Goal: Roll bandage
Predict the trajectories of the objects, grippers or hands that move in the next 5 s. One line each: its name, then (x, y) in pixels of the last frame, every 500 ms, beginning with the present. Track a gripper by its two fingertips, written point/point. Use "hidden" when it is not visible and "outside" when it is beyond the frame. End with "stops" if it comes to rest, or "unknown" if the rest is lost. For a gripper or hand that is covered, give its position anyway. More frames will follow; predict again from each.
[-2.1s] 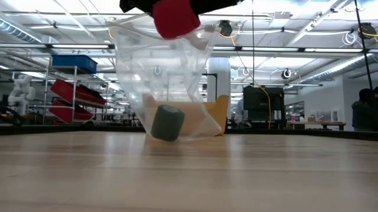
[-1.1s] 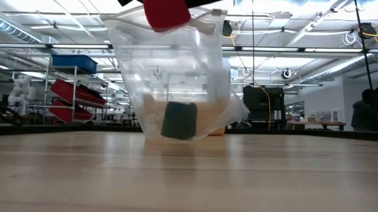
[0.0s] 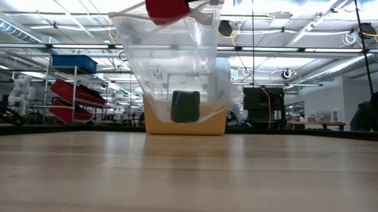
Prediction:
clear plastic zip bag: (174, 59) (175, 51) (180, 42) (189, 38) (195, 37) (199, 37) (193, 36) (181, 32) (169, 33) stops
red bandage roll: (167, 4) (175, 17) (179, 17) (180, 18) (178, 18) (174, 22) (162, 42) (140, 49) (125, 51) stops
dark green bandage roll: (185, 107) (178, 91) (188, 76) (202, 73) (212, 77) (217, 83) (204, 88) (179, 80) (158, 84) (161, 86) (161, 84)
robot's left gripper: (174, 10)/(174, 10) outside (179, 3)/(179, 3) outside outside outside outside outside outside stops
robot's right gripper: (177, 1)/(179, 0) (184, 14)/(186, 13) (191, 16)/(193, 16) (184, 17)/(186, 17) (172, 7)/(175, 8) outside outside outside outside outside outside

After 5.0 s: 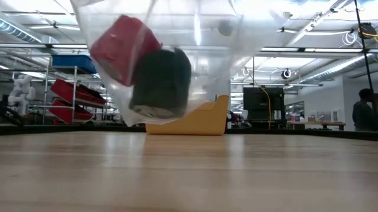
clear plastic zip bag: (168, 32) (171, 35) (164, 29) (153, 26) (176, 48) (188, 56) (187, 56) (184, 56) (182, 56) (177, 54) (152, 43)
red bandage roll: (126, 50) (133, 56) (130, 44) (122, 37) (145, 68) (149, 77) (147, 78) (145, 79) (144, 79) (139, 76) (113, 62)
dark green bandage roll: (161, 84) (169, 89) (162, 79) (151, 78) (188, 111) (188, 119) (184, 119) (182, 120) (181, 120) (178, 120) (157, 120)

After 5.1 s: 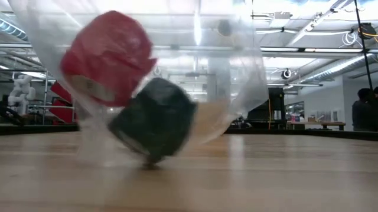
clear plastic zip bag: (146, 41) (169, 53) (170, 53) (172, 54) (176, 57) (174, 61) (165, 62) (162, 60) (162, 59) (160, 57) (159, 56)
red bandage roll: (108, 59) (119, 70) (126, 71) (127, 72) (128, 74) (127, 77) (122, 79) (120, 78) (120, 77) (118, 76) (117, 76)
dark green bandage roll: (153, 120) (154, 120) (166, 120) (165, 120) (163, 121) (162, 120) stops

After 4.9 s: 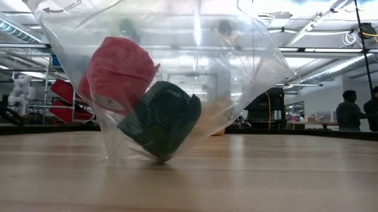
clear plastic zip bag: (159, 56) (157, 55) (158, 57) (164, 62) (160, 57) (169, 56) (166, 55) (161, 55) (159, 55) (154, 54) (152, 53)
red bandage roll: (118, 76) (116, 76) (117, 77) (118, 80) (116, 76) (123, 75) (130, 80) (127, 81) stops

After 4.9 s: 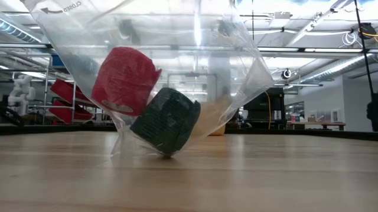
clear plastic zip bag: (152, 54) (152, 53) (152, 53) (153, 54) (157, 57) (158, 58) (161, 59) (157, 56) (154, 54) (151, 53) (149, 53)
red bandage roll: (125, 81) (125, 81) (125, 81) (126, 82) (127, 83) (126, 84) (128, 85) (124, 83) (120, 81) stops

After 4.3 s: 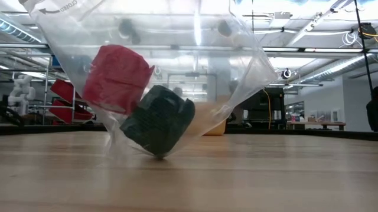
clear plastic zip bag: (152, 52) (150, 53) (148, 53) (145, 54) (146, 58) (144, 58) (142, 58) (139, 58) (133, 55) (126, 52) (120, 50)
red bandage roll: (118, 79) (118, 80) (118, 81) (119, 81) (118, 84) (118, 84) (118, 85) (118, 85) (116, 85) (115, 85) (111, 84)

